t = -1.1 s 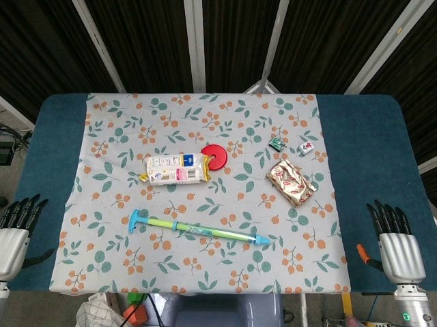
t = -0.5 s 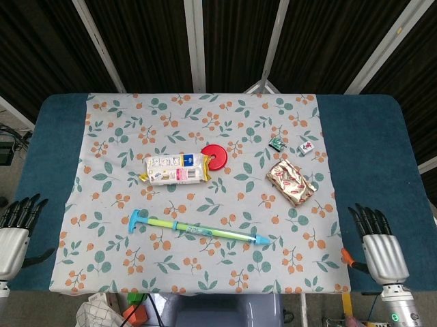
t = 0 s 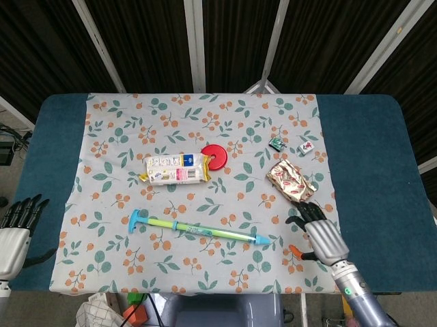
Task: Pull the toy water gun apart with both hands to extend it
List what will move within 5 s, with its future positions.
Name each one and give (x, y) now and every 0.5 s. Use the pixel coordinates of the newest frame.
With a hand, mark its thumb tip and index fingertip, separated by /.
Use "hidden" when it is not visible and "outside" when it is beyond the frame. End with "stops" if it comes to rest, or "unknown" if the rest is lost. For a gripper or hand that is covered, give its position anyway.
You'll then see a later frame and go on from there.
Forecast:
left robot hand: (56, 250)/(48, 200) (56, 249)/(49, 200) (56, 249)/(49, 200) (56, 249)/(50, 200) (64, 248)/(63, 204) (92, 240)/(98, 208) (129, 229)/(136, 208) (148, 227)/(153, 210) (152, 227)/(156, 214) (150, 227)/(153, 217) (149, 225)/(150, 218)
right robot hand: (290, 247)/(287, 222) (255, 250)/(251, 230) (252, 248)/(249, 231) (251, 247)/(249, 233) (254, 245)/(253, 233) (259, 244)/(258, 232) (261, 245)/(259, 233) (261, 245)/(259, 233) (261, 245)/(260, 233) (262, 245)/(261, 233) (264, 243)/(264, 231)

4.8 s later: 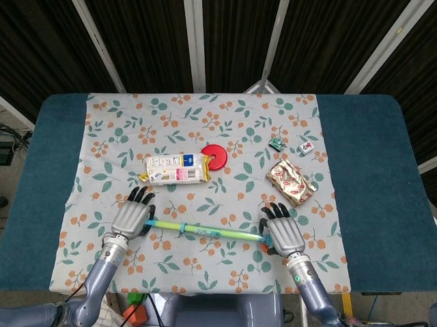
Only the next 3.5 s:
green and blue toy water gun: (204, 231) (207, 227) (211, 225) (219, 221) (226, 219) (230, 218) (234, 217) (236, 216)
left robot hand: (150, 226)/(151, 219) (148, 224)/(149, 217) (145, 222)/(145, 215) (142, 223)/(143, 215) (138, 224)/(138, 216) (133, 224)/(134, 217) (127, 229)/(133, 206) (118, 234)/(127, 197)
right robot hand: (262, 245)/(262, 233) (266, 239)/(267, 228) (276, 234)/(278, 224) (292, 228)/(294, 216) (306, 224)/(308, 211) (317, 221)/(318, 209) (322, 224)/(324, 203) (325, 227)/(326, 193)

